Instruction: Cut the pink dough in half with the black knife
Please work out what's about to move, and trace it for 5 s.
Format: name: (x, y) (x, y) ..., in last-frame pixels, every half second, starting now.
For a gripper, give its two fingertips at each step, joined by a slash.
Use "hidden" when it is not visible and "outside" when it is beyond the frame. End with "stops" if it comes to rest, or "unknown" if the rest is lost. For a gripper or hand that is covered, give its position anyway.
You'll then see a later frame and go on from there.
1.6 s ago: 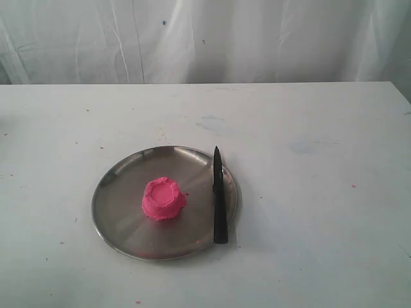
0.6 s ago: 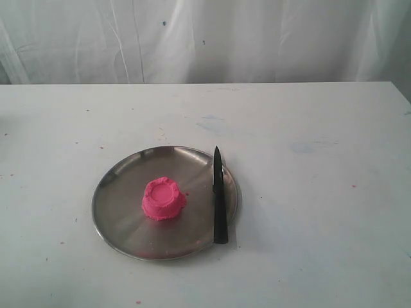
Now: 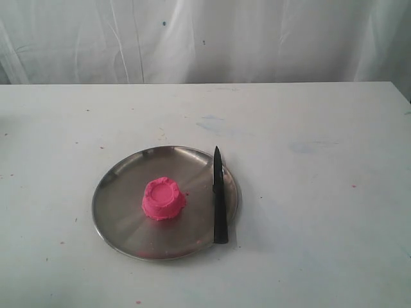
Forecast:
robot's right gripper: outside outside (381, 21)/(381, 21) outside (406, 134)/(406, 134) (287, 160)/(290, 160) (229, 175)/(243, 179) (207, 195)/(225, 197) (207, 201)/(225, 201) (203, 206)/(222, 206) (196, 212)/(215, 213)

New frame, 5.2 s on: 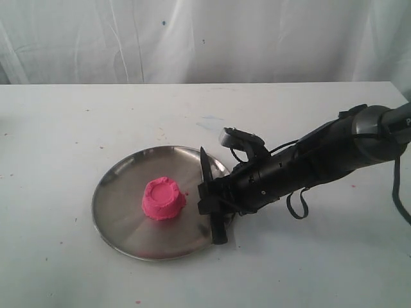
black knife: (212, 196) (207, 185) (195, 152) (184, 126) (182, 129) (181, 113) (186, 108) (192, 132) (177, 125) (168, 112) (167, 109)
robot's left gripper: outside outside outside outside outside outside outside outside outside (39, 186)/(41, 186) (39, 247)/(42, 248)
robot's right gripper: (197, 212)/(214, 213) (205, 193)/(213, 193) (212, 150)/(220, 148) (189, 152)/(195, 142) (186, 139)/(195, 131) (190, 139)/(200, 134) (193, 130)/(204, 126) (198, 148)/(208, 142) (184, 147)/(194, 140) (178, 132)/(188, 125) (177, 131)/(188, 124)

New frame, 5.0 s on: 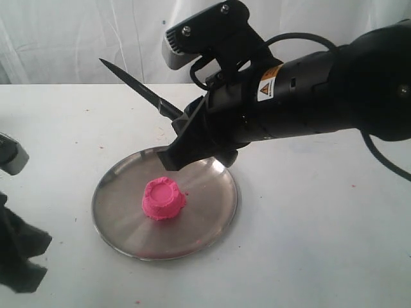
black knife: (167, 109) (166, 108) (168, 115) (170, 124) (174, 126) (179, 123) (195, 137) (192, 184) (188, 192) (184, 197) (180, 204)
robot's left gripper: (39, 247)/(42, 248) (84, 201)/(83, 207) (84, 49)/(86, 48) (119, 135)/(120, 135) (136, 106)/(137, 105) (138, 107)/(139, 106) (139, 122)/(139, 122) (138, 130)/(139, 129) (143, 148)/(144, 147) stops
robot's right gripper: (177, 131)/(188, 124) (176, 130)/(186, 123) (177, 135)/(187, 128) (180, 143)/(190, 136) (178, 149)/(189, 143) (176, 158)/(187, 152) (203, 152)/(213, 145) (202, 205)/(211, 198) (195, 213)/(204, 206) (190, 218)/(199, 212) (187, 222)/(196, 216)

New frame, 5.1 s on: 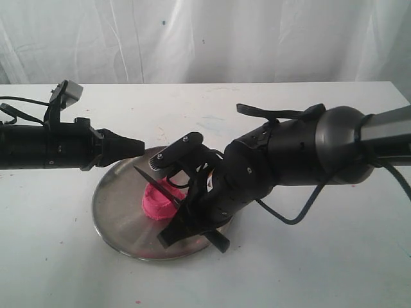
robot's left gripper: (144, 150)/(146, 149) (144, 150)/(145, 149) (148, 156)/(149, 156) (149, 156)/(150, 156) (147, 165)/(148, 165) (148, 171)/(149, 170) (155, 161)/(156, 160) (152, 155)/(154, 155) (152, 162)/(154, 162) (153, 168)/(154, 168) (155, 171)/(156, 170)

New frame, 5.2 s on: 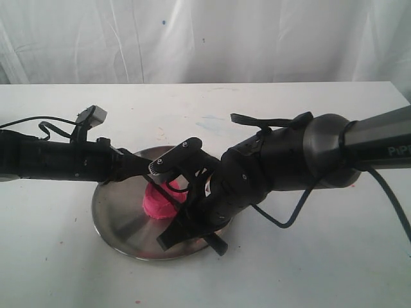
robot's left gripper: (155, 171)/(156, 171) (153, 172)/(154, 172) (155, 174)/(156, 174) (156, 172)/(157, 171) (154, 170)/(156, 169) (157, 175)/(158, 175) (156, 177)/(157, 177) (156, 177)/(157, 177) (152, 162)/(153, 161) stops
robot's right gripper: (186, 227)/(195, 220) (186, 224)/(194, 217) (187, 227)/(195, 220) (187, 229)/(195, 223) (187, 230)/(195, 224) (187, 230)/(195, 224) (186, 223)/(194, 217) (187, 228)/(195, 222) (187, 229)/(195, 223) (192, 236)/(199, 230) (192, 237)/(200, 230)

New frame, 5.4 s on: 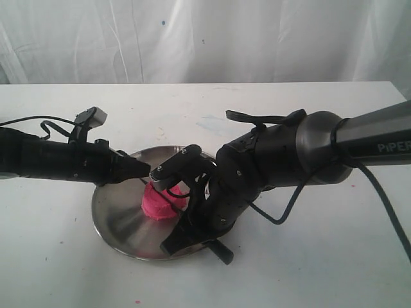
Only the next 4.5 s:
robot's left gripper: (150, 172)/(151, 171) (149, 174)/(150, 174) (151, 177)/(152, 177) (150, 179)/(152, 178) (151, 179)/(152, 178) (150, 179)/(152, 179) (150, 180)/(151, 180) (150, 180)/(152, 180) (150, 180)/(152, 180) (149, 167)/(150, 167)

